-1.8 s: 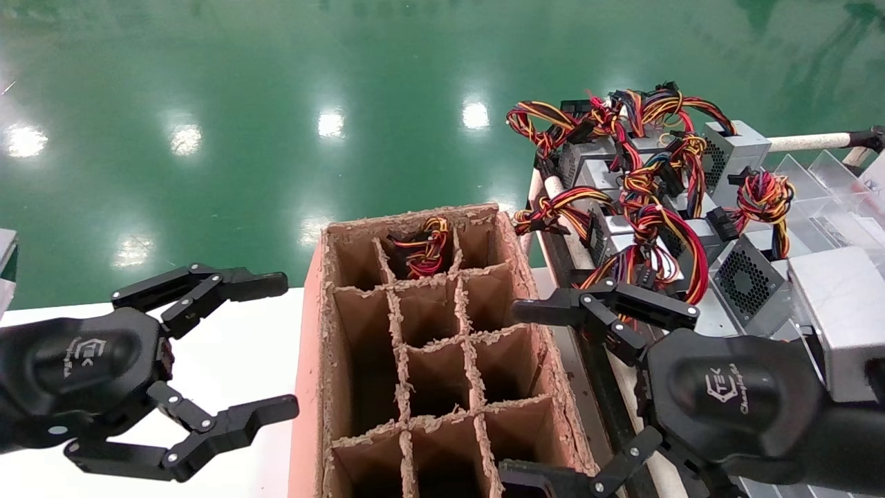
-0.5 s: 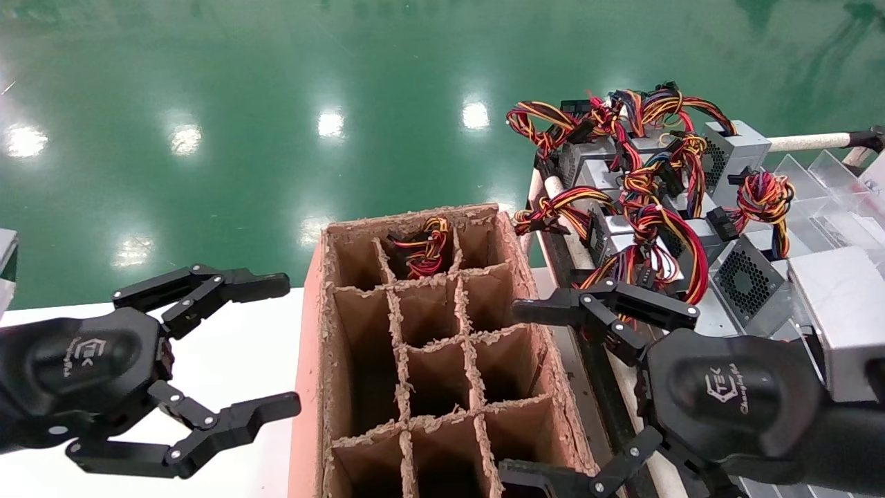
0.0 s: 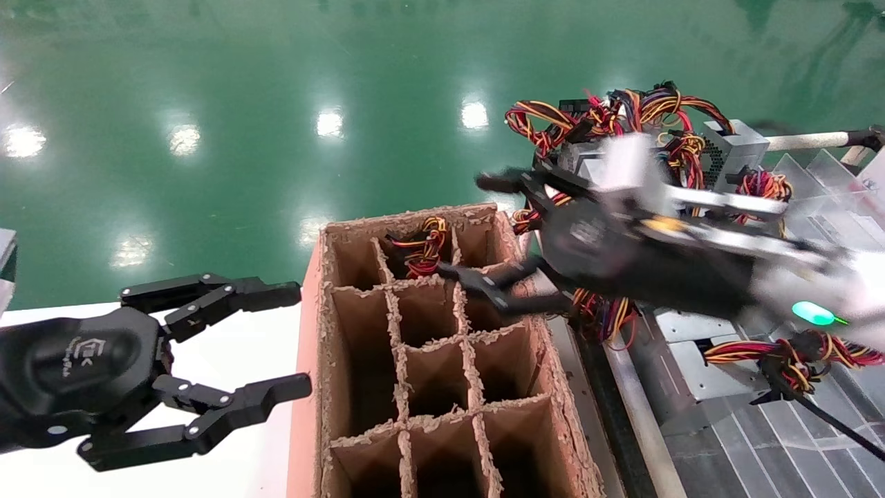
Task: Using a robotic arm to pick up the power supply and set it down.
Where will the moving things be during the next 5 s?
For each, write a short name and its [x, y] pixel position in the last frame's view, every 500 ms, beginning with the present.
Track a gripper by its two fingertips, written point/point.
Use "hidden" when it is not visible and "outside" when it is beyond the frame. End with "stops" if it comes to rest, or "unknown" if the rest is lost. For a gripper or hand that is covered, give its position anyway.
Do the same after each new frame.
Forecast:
gray power supply with colored cables: [422, 257] [422, 257] [422, 257] [422, 257] [422, 257] [423, 254] [446, 229] [544, 163] [642, 97] [726, 52] [751, 92]
robot's left gripper: [302, 384]/[296, 288] [314, 353]/[310, 310] [315, 336]/[314, 325] stops
robot's right gripper: [439, 288]/[464, 222] [408, 264]/[429, 210] [410, 266]/[428, 217] [418, 269]/[431, 234] [421, 279]/[426, 265] [421, 259]/[423, 253] [414, 186]/[417, 181] outside outside outside outside

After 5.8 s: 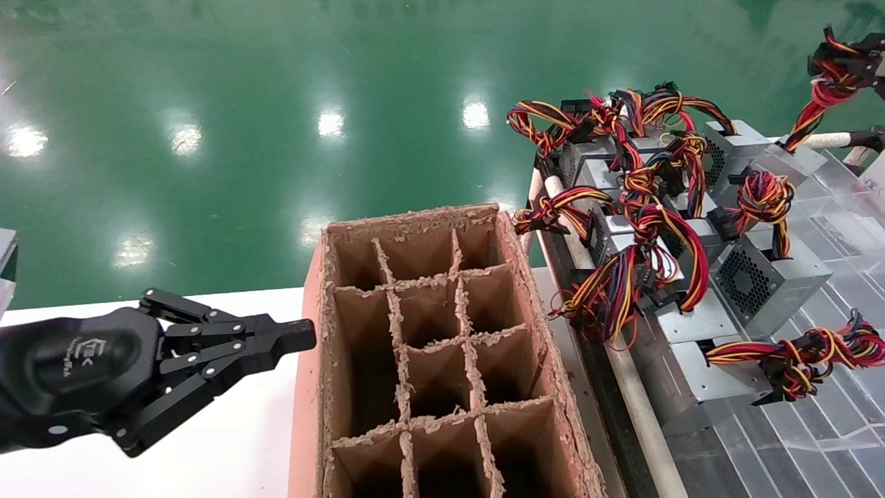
gray power supply with colored cables: [792, 156] [801, 156] [784, 158] [770, 169] stops
robot's left gripper: [315, 333]/[315, 327] [315, 333]/[315, 327] [315, 333]/[315, 327] [315, 333]/[315, 327] [315, 333]/[315, 327] [315, 333]/[315, 327] [315, 333]/[315, 327] [315, 333]/[315, 327] [315, 333]/[315, 327] [315, 344]/[313, 317] [309, 370]/[303, 297]
robot's right gripper: [848, 62]/[851, 55] [859, 57]/[861, 53] [800, 68]/[801, 65] [760, 92]/[761, 89] [758, 90]/[759, 84] [764, 80]/[775, 52] [754, 145]/[769, 93] [732, 90]/[764, 12] [655, 142]/[684, 68] [589, 217]/[613, 143] [540, 316]/[557, 231]

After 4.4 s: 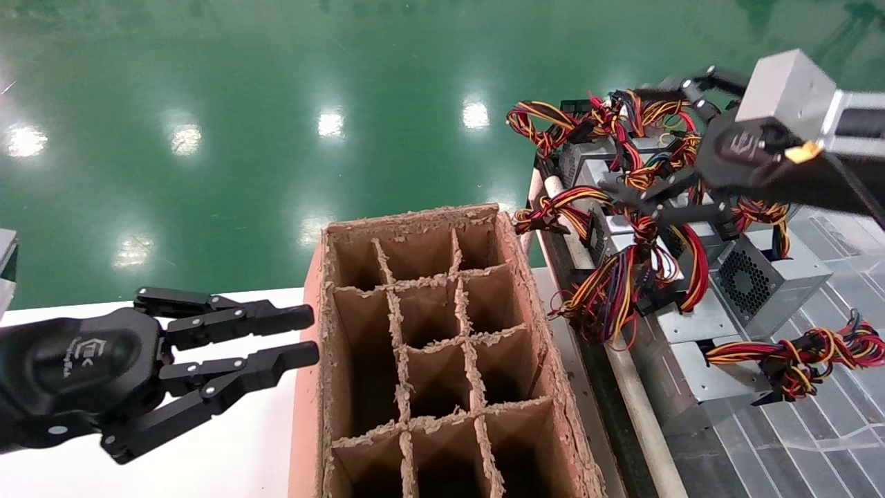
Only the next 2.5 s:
robot's left gripper: [315, 340]/[313, 321] [311, 364]/[306, 301] [299, 391]/[292, 285] [292, 400]/[286, 280] stops
robot's right gripper: [601, 201]/[626, 128] [548, 292]/[568, 212] [516, 438]/[522, 323] outside/[513, 368] [514, 491]/[515, 358] [514, 487]/[515, 356]

